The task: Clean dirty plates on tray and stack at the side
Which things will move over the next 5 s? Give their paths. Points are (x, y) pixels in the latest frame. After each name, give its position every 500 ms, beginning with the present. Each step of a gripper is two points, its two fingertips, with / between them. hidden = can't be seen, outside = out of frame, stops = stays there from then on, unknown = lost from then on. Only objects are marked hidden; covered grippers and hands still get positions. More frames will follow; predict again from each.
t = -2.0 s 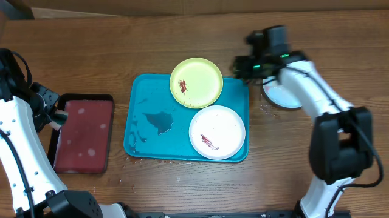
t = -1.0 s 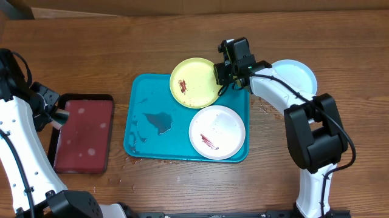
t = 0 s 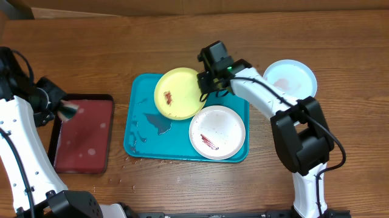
yellow plate: (180, 94) (162, 113) (162, 110) (160, 107) (160, 107) (160, 107) (161, 108) (160, 106) (162, 105) (156, 112) (165, 107)
green sponge: (67, 111) (114, 100) (163, 105) (163, 105) (162, 102) (168, 104) (153, 114) (151, 104) (159, 102) (133, 124) (89, 96)
robot's left gripper: (60, 105)/(60, 105) (107, 94)/(107, 94) (159, 99)/(159, 99) (160, 100)/(161, 100) (160, 95)/(160, 95) (165, 98)/(165, 98) (154, 109)/(155, 109) (138, 104)/(138, 104) (156, 97)/(157, 97) (129, 118)/(129, 118) (82, 90)/(82, 89)
robot's right gripper: (203, 84)/(203, 84) (187, 104)/(187, 104) (188, 103)/(188, 103) (187, 101)/(187, 101) (187, 101)/(187, 101) (187, 101)/(187, 101) (188, 101)/(188, 101) (187, 101)/(187, 101) (189, 101)/(189, 101) (183, 105)/(183, 105) (188, 93)/(188, 93)

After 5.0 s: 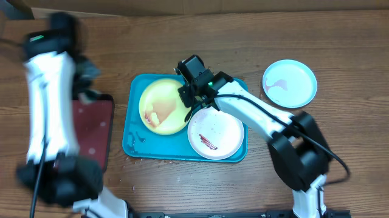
yellow plate: (165, 107) (165, 73) (168, 64) (188, 68) (223, 74) (260, 79) (290, 84) stops
white plate: (216, 133) (216, 133) (216, 133) (216, 133) (216, 133) (216, 133) (216, 133) (216, 133) (216, 133) (209, 131) (180, 122)
green sponge: (89, 96) (56, 113) (51, 117) (52, 116) (56, 112) (62, 106) (68, 101) (75, 99) (75, 99) (79, 97) (110, 92)
robot's left gripper: (82, 90)/(82, 89) (38, 112)/(38, 112) (41, 113)/(41, 112) (42, 112)/(42, 112) (44, 109)/(44, 109) (54, 100)/(54, 100) (59, 96)/(59, 96) (65, 93)/(65, 93) (65, 93)/(65, 93) (66, 92)/(66, 92) (105, 82)/(105, 82)
robot's right gripper: (188, 93)/(188, 93) (179, 57)/(179, 57) (174, 54)/(174, 54) (213, 57)/(213, 57) (291, 60)/(291, 60) (321, 84)/(321, 85) (279, 82)/(291, 86) (228, 104)/(241, 95) (227, 116)/(235, 107) (227, 112)/(227, 112) (198, 111)/(198, 111)

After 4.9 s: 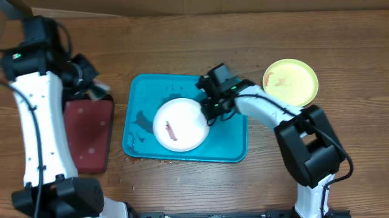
white plate: (181, 125) (176, 110) (177, 105) (175, 107) (176, 107) (176, 109) (174, 111) (174, 104) (168, 67) (184, 61) (231, 58)
green sponge: (98, 91) (158, 98) (186, 112) (159, 114) (167, 91) (183, 103) (148, 106) (85, 87) (59, 104) (68, 107) (68, 107)
robot's left gripper: (92, 84)/(92, 83) (160, 89)/(160, 89) (184, 107)/(184, 107) (157, 110)/(157, 110) (165, 85)/(165, 85) (184, 100)/(185, 100) (143, 104)/(143, 104) (83, 74)/(83, 74) (51, 98)/(51, 98) (60, 103)/(60, 103) (61, 103)/(61, 103)
robot's right gripper: (203, 111)/(203, 111) (201, 104)/(201, 104) (204, 102)/(204, 102) (203, 105)/(203, 105) (204, 105)/(204, 105) (204, 105)/(204, 105) (198, 107)/(198, 107) (203, 97)/(203, 97) (183, 56)/(183, 56) (191, 53)/(191, 53) (236, 57)/(236, 57)

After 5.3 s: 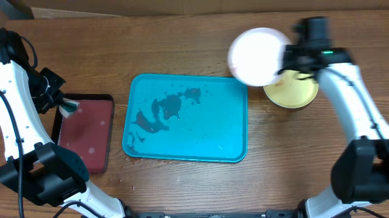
white plate: (260, 57) (306, 64) (291, 84) stops
green sponge: (68, 107) (67, 106) (67, 106) (72, 113) (88, 128) (83, 144) (80, 139) (80, 139) hidden hidden hidden
robot's left gripper: (61, 103)/(61, 103) (60, 101)/(61, 101) (60, 101)/(61, 101) (65, 109)/(65, 109) (82, 125)/(82, 124) (77, 140)/(91, 124) (65, 113)/(81, 93) (73, 88)/(99, 73) (94, 127)/(125, 113) (99, 129)/(129, 113) (106, 130)/(133, 114)
robot's right gripper: (294, 59)/(294, 59) (329, 76)/(329, 76) (306, 82)/(314, 88) (229, 82)/(245, 86) (211, 90)/(233, 91) (210, 90)/(231, 91) (219, 84)/(243, 82) (253, 115)/(285, 109) (264, 120)/(299, 113) (261, 112)/(296, 105) (264, 119)/(300, 110)

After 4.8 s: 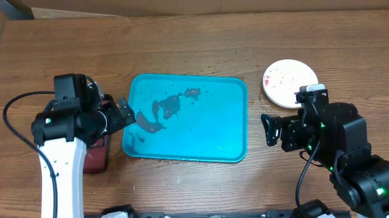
robot's left gripper: (103, 129)/(131, 113) (109, 132)/(136, 117) (112, 136)/(138, 120) (112, 136)/(138, 120) (112, 136)/(138, 120) (112, 136)/(138, 120) (110, 135)/(137, 120) (124, 120)/(153, 118) (121, 125)/(151, 128) (119, 126)/(150, 129) (115, 126)/(147, 129)
robot's right gripper: (262, 117)/(297, 111) (282, 113)/(319, 109) (285, 121)/(319, 117) (279, 123)/(311, 116) (278, 125)/(309, 120) stops

